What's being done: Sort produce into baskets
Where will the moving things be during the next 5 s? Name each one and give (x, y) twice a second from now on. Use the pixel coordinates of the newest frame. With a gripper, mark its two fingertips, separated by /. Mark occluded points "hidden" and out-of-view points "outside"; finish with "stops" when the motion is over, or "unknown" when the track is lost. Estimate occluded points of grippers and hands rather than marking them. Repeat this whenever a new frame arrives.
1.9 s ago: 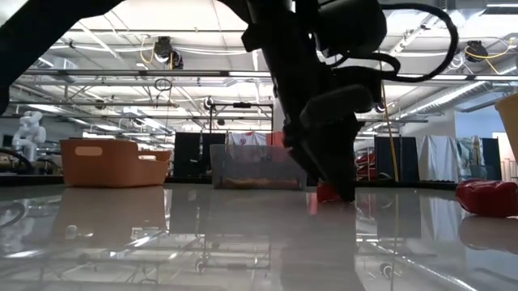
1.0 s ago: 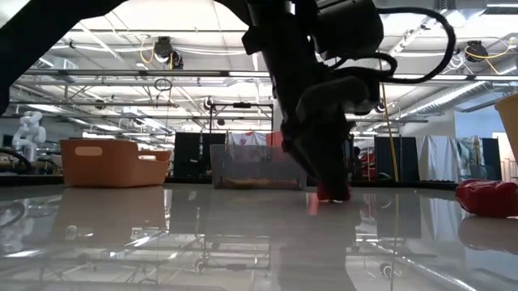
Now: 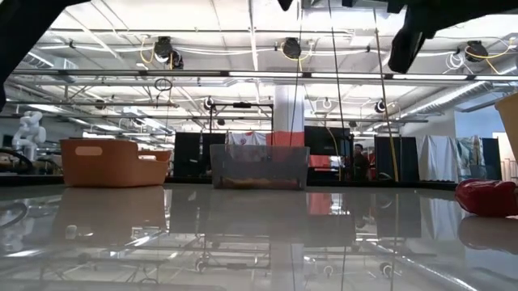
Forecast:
glossy red pepper: (488, 198) (488, 198) (488, 198) (488, 198) (488, 198) (488, 198) (488, 198) (490, 199) (476, 197) (476, 198) (472, 196)
robot's left gripper: outside outside outside (312, 47)/(315, 11) (154, 56)/(127, 33) (79, 94)/(44, 65) (106, 95)/(86, 68) (129, 95)/(118, 72) (134, 91)/(124, 67) stops
robot's right gripper: outside outside outside outside outside/(418, 23) (412, 104)/(416, 134) (391, 146)/(393, 166) (431, 167)/(434, 180) (491, 196)/(483, 202) (481, 205)/(476, 204) (469, 203)/(468, 203)

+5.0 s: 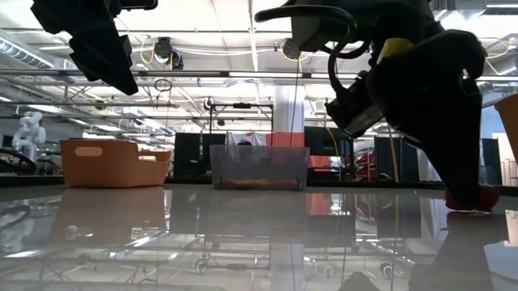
glossy red pepper: (472, 196) (478, 131) (483, 65) hidden hidden hidden hidden hidden hidden hidden hidden
robot's left gripper: (134, 92)/(125, 67) (134, 92)/(124, 68) (132, 92)/(122, 67) (134, 94)/(123, 69) (145, 79)/(135, 51) (178, 10)/outside (189, 26)/(189, 9) (170, 35)/(171, 25) (130, 42)/(130, 35) (131, 61)/(131, 57) (138, 69)/(138, 64)
robot's right gripper: (469, 203)/(468, 203) (413, 164)/(417, 169) (476, 75)/(472, 82) outside outside outside (384, 4)/(380, 27) (369, 47)/(366, 57) (394, 59)/(394, 59) (415, 76)/(415, 76) (411, 96)/(411, 96)

